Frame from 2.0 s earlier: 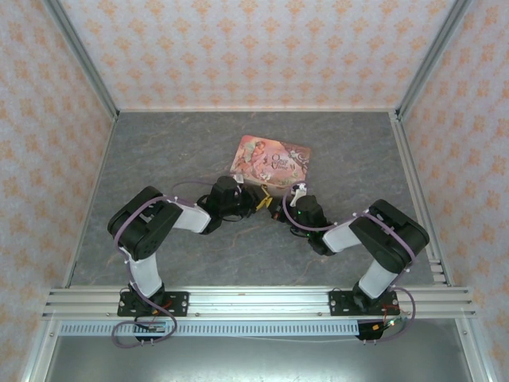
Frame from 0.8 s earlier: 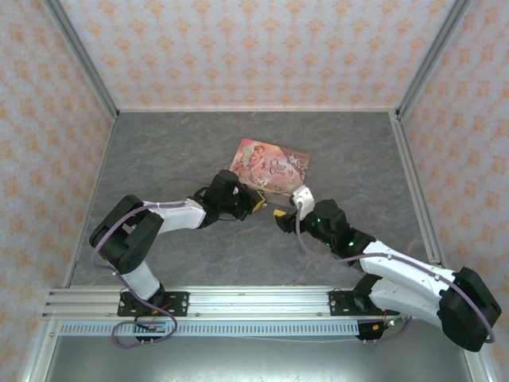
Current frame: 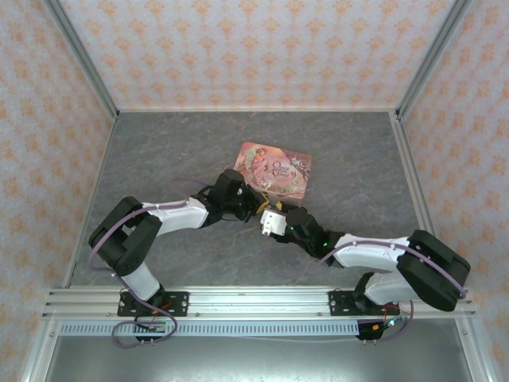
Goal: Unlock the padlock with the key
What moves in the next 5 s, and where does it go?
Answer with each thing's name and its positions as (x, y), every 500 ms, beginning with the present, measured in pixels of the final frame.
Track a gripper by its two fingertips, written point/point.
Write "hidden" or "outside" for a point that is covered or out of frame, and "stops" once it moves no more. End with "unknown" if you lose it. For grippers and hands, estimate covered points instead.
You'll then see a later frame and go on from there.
robot's left gripper: (266, 204)/(267, 203) (268, 203)/(269, 202) (268, 204)/(269, 203) (268, 204)/(268, 203) (268, 202)/(268, 201) (266, 201)/(266, 200) (262, 207)/(269, 198) (238, 206)/(248, 193) (219, 204)/(232, 192) (215, 206)/(229, 193) (211, 194)/(228, 181)
robot's right gripper: (272, 221)/(278, 206) (269, 214)/(274, 205) (269, 209)/(271, 205) (270, 205)/(270, 205) (270, 203)/(270, 203) (268, 202)/(268, 202) (268, 203)/(269, 203) (270, 205)/(270, 205) (273, 208)/(273, 208) (271, 212)/(272, 213) (272, 210)/(284, 216)

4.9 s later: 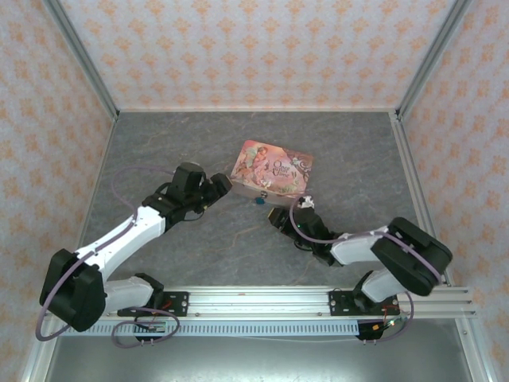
small blue padlock: (260, 200) (260, 200) (260, 200) (264, 202) (269, 204) stops
small silver key: (257, 205) (257, 205) (257, 206) (260, 207) (263, 208) (264, 209) stops
robot's left gripper: (211, 197)/(227, 184) (223, 175)/(242, 167) (231, 172)/(248, 168) (235, 180)/(246, 176) (235, 194)/(245, 188) stops
robot's right gripper: (272, 212)/(281, 217) (277, 207)/(295, 213) (274, 213)/(292, 216) (274, 206)/(292, 210) (278, 194)/(294, 194) (275, 202)/(287, 200) (270, 201)/(280, 199) (268, 201)/(276, 200) (267, 201)/(273, 200) (270, 202)/(273, 201) (273, 202)/(273, 202)

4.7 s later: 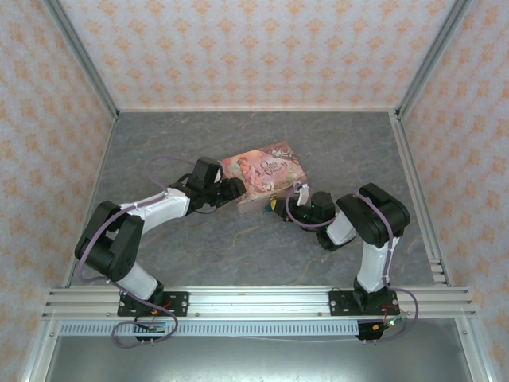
pink illustrated box: (263, 175) (263, 175) (263, 175) (263, 174) (262, 174) (261, 172) (260, 171) (256, 171) (252, 172) stops
small blue padlock: (269, 206) (270, 206) (271, 206) (273, 205) (274, 203) (278, 198) (282, 194) (287, 193) (293, 210) (297, 235) (290, 244)
small silver key: (265, 212) (266, 212) (267, 212) (269, 211) (270, 209) (274, 205) (278, 200) (283, 200) (289, 217) (294, 241) (288, 251)
robot's left gripper: (232, 196)/(244, 190) (232, 196)/(244, 190) (232, 196)/(244, 190) (232, 196)/(243, 190) (232, 197)/(245, 190) (233, 197)/(246, 190) (232, 197)/(246, 190) (225, 196)/(238, 188) (212, 197)/(228, 189) (186, 191)/(205, 180) (171, 195)/(193, 183)
robot's right gripper: (272, 202)/(273, 202) (274, 202)/(274, 202) (276, 202)/(276, 202) (278, 200)/(278, 200) (279, 198)/(279, 198) (281, 193)/(281, 193) (286, 188)/(286, 188) (292, 186)/(292, 186) (296, 204)/(296, 204) (302, 236)/(302, 236) (293, 241)/(293, 241)

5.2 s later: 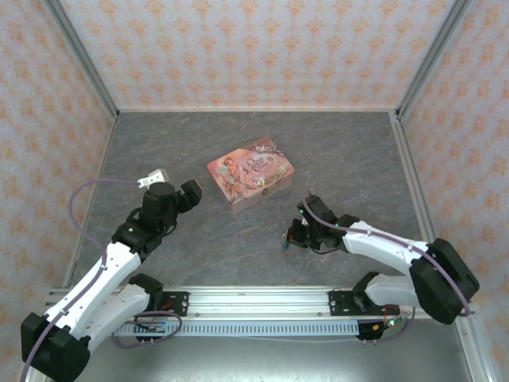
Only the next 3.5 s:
robot's left gripper: (170, 196)/(193, 185) (170, 197)/(193, 186) (161, 189)/(187, 178) (129, 176)/(161, 164) (129, 177)/(162, 167) (137, 183)/(168, 176) (138, 185)/(168, 177) (147, 179)/(176, 174)
robot's right gripper: (289, 238)/(289, 238) (285, 235)/(287, 235) (298, 211)/(308, 213) (328, 188)/(353, 191) (345, 182)/(376, 188) (344, 181)/(372, 187) (344, 171)/(371, 177) (344, 172)/(370, 178)

